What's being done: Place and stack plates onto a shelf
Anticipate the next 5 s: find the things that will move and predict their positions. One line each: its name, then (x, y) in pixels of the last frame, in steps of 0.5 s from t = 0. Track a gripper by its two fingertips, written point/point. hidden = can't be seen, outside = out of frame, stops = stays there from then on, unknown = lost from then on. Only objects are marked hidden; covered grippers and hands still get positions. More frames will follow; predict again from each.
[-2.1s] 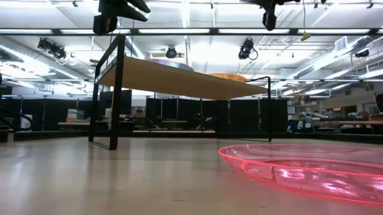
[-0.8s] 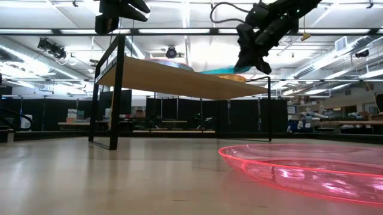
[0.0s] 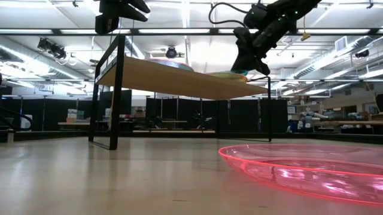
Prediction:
robot's right gripper: (231, 71)/(234, 74) (229, 69)/(234, 75) (230, 52)/(234, 59) outside/(240, 10) outside outside (306, 16)/(290, 36) (311, 82)/(297, 89) (312, 108)/(303, 120) (329, 117)/(318, 130) (334, 148)/(321, 158)

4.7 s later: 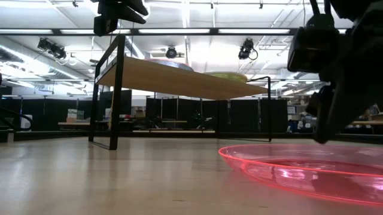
translucent pink plate: (320, 170) (319, 171) (329, 168) (317, 161) (301, 152) (280, 135) (253, 107) (230, 99) (235, 86) (238, 76) (231, 72)
robot's left gripper: (145, 22)/(147, 15) (145, 22)/(147, 14) (145, 22)/(147, 14) (135, 6)/outside (90, 19)/(91, 4) (125, 54)/(131, 39) (154, 65)/(160, 52) (155, 65)/(161, 52) (149, 65)/(155, 52) (145, 64)/(151, 50) (154, 67)/(161, 55)
robot's right gripper: (330, 129)/(319, 140) (331, 151)/(320, 160) (327, 158)/(325, 160) (328, 159)/(328, 159) (296, 137)/(296, 138) (273, 122)/(273, 122) (257, 106)/(257, 106) (247, 101)/(247, 101) (247, 99)/(247, 99) stops

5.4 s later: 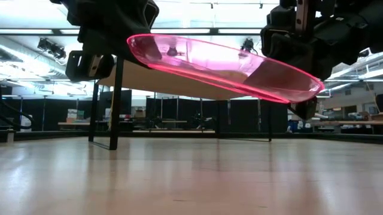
translucent pink plate: (225, 68) (223, 66) (223, 65) (222, 64) (217, 56) (190, 18) (150, 4) (154, 19) (158, 34) (161, 48) (160, 57)
robot's left gripper: (155, 65)/(159, 59) (152, 69)/(153, 68) (153, 69)/(153, 68) (153, 69)/(153, 68) (151, 68)/(151, 68) (131, 56)/(132, 56) outside outside (139, 22)/(139, 22) (136, 50)/(136, 50) (135, 59)/(136, 58)
robot's right gripper: (244, 91)/(244, 91) (243, 89)/(244, 91) (243, 85)/(244, 95) (242, 82)/(245, 98) (246, 80)/(247, 97) (254, 42)/(249, 63) (273, 40)/(268, 56) (266, 29)/(262, 43) stops

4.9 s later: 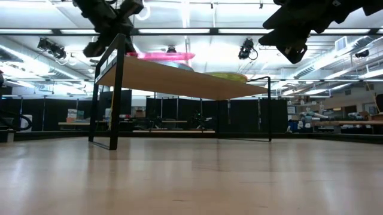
translucent pink plate: (160, 56) (160, 62) (161, 63) stops
robot's left gripper: (135, 58)/(136, 57) (134, 62)/(138, 58) (131, 56)/(138, 49) (121, 25)/(124, 15) outside outside (94, 17)/(94, 17) (92, 31)/(91, 30) (96, 40)/(96, 40) (96, 44)/(96, 43) (96, 44)/(96, 43)
robot's right gripper: (265, 29)/(261, 43) (265, 29)/(261, 43) (265, 29)/(261, 43) (265, 29)/(261, 43) (253, 10)/(251, 18) outside (293, 2)/(292, 3) (304, 15)/(304, 15) (310, 16)/(309, 16) (307, 26)/(307, 26) (299, 58)/(299, 58)

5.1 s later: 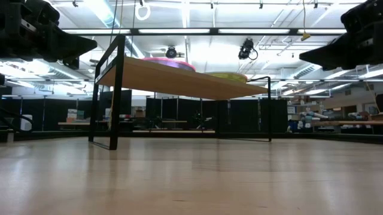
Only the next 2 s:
robot's right gripper: (299, 58)/(299, 58) (296, 51)/(296, 51) (292, 68)/(292, 68) stops

